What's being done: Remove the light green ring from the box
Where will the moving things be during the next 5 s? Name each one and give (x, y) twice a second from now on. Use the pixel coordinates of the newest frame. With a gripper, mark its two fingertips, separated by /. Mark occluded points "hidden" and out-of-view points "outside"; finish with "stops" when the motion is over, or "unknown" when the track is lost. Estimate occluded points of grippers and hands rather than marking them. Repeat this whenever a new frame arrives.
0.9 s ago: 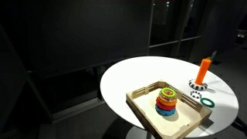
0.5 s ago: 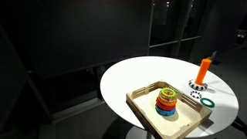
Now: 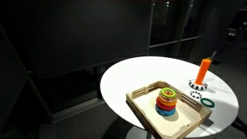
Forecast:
gripper: (245, 41)/(231, 43) (223, 41)/(209, 41) (204, 51)/(192, 51) (202, 56)/(190, 58) (199, 61)/(187, 63) (189, 72)/(178, 77) (181, 78)/(171, 85) (176, 84)/(167, 92) (173, 87)/(164, 95) (172, 90)/(164, 96) (172, 87)/(164, 93)

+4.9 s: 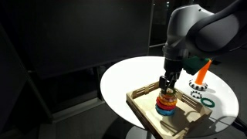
light green ring: (169, 91) (175, 82) (190, 82) (200, 87) (205, 92) (207, 96) (208, 100) stops
gripper: (172, 88)/(164, 94) (179, 80)/(171, 84) (194, 80)/(185, 84) (205, 87)/(196, 90) (210, 91)/(199, 94) (212, 95)/(202, 98) (213, 94)/(200, 97) (213, 90)/(201, 94) (223, 79)/(212, 82) (228, 57)/(216, 61) (226, 39)/(214, 41)

